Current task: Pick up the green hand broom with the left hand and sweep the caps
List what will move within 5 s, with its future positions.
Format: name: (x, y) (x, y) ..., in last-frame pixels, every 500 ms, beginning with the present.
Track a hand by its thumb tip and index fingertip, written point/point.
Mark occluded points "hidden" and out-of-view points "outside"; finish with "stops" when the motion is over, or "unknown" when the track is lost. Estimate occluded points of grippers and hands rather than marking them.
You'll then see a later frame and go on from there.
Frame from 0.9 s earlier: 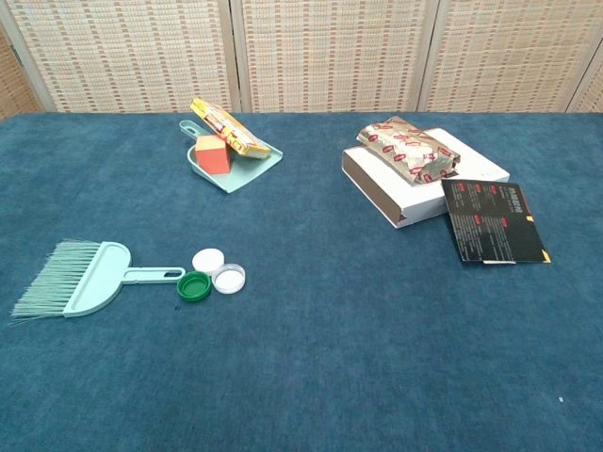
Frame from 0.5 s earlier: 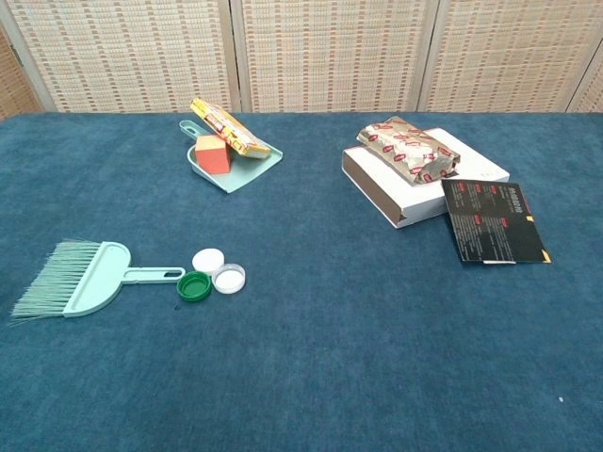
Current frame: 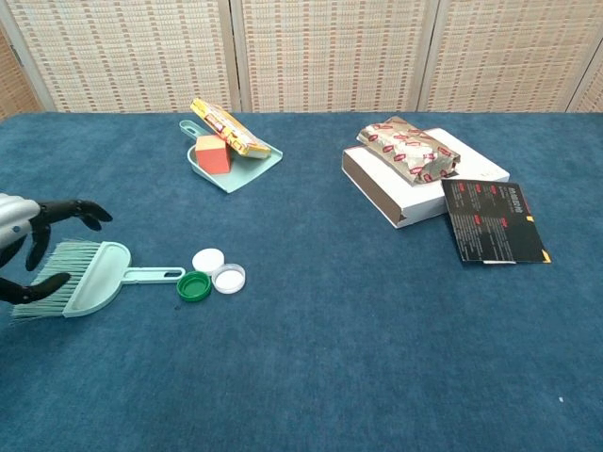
green hand broom: (89, 279) (89, 279) (89, 279) (85, 284) (87, 271) (113, 231) (161, 240) (216, 256) (301, 258) (163, 255) (71, 269)
green bottle cap: (194, 286) (194, 286) (194, 286) (194, 286) (194, 286) (194, 286) (194, 286) (214, 291) (277, 319) stops
white bottle cap: (208, 262) (208, 262) (208, 262) (208, 262) (208, 262) (208, 262) (208, 262) (226, 264) (302, 269) stops
translucent white bottle cap: (229, 279) (229, 279) (229, 279) (229, 279) (229, 279) (229, 279) (229, 279) (245, 280) (300, 296) stops
left robot hand: (69, 277)/(111, 218) (113, 285)/(145, 239) (137, 292)/(161, 255) (140, 290)/(155, 264) (142, 264)/(151, 242) (143, 195)/(148, 179) (185, 200)/(188, 186) (242, 218)/(245, 202) (336, 228)/(342, 206) (204, 238)/(212, 216) (120, 264)/(135, 230)

